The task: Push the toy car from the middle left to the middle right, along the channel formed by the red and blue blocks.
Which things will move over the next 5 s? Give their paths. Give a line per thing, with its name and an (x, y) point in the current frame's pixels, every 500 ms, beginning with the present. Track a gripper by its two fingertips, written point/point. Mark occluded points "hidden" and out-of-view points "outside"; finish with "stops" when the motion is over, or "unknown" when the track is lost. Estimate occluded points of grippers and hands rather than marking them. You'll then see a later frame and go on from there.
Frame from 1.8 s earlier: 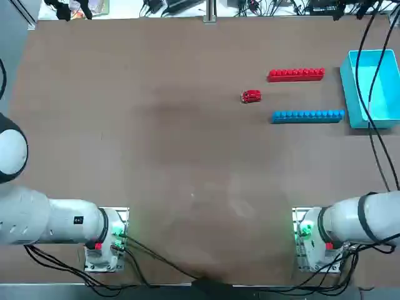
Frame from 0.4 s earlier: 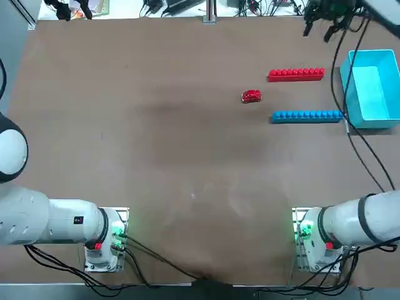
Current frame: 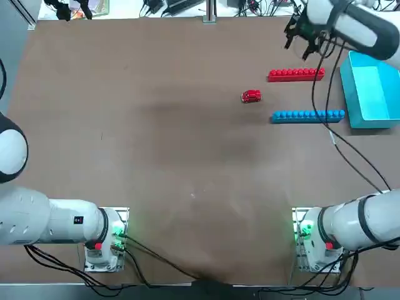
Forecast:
right gripper: (286, 48)/(304, 59) (273, 61)/(286, 76) (260, 75)/(267, 89) (259, 76)/(264, 91) (258, 78)/(262, 92) (257, 82)/(261, 95) (256, 86)/(259, 97) (256, 88)/(258, 99) (255, 89)/(258, 100) (254, 90)/(256, 101) (252, 90)/(254, 102)

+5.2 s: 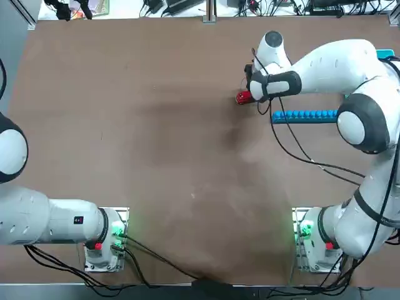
red toy car: (246, 97) (243, 97) (240, 97) (240, 97) (239, 97) (237, 97) (236, 97) (235, 97) (235, 98) (248, 97) (268, 95)
right gripper: (250, 91)/(252, 102) (247, 91)/(250, 102) (245, 91)/(247, 103) (244, 91)/(247, 103) (243, 91)/(245, 103) (242, 91)/(244, 103) (240, 91)/(243, 103) (240, 91)/(242, 104) (237, 90)/(241, 106) (238, 84)/(243, 101) (241, 75)/(246, 92)

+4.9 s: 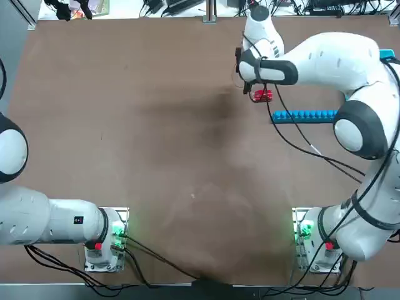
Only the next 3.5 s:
red toy car: (262, 96) (294, 93) (325, 91) (331, 90) stops
right gripper: (240, 76)/(245, 94) (246, 66)/(252, 86) (261, 55)/(270, 72) (278, 42)/(294, 54) (303, 30)/(324, 35) (325, 24)/(347, 22) (333, 20)/(356, 17) (338, 17)/(361, 14)

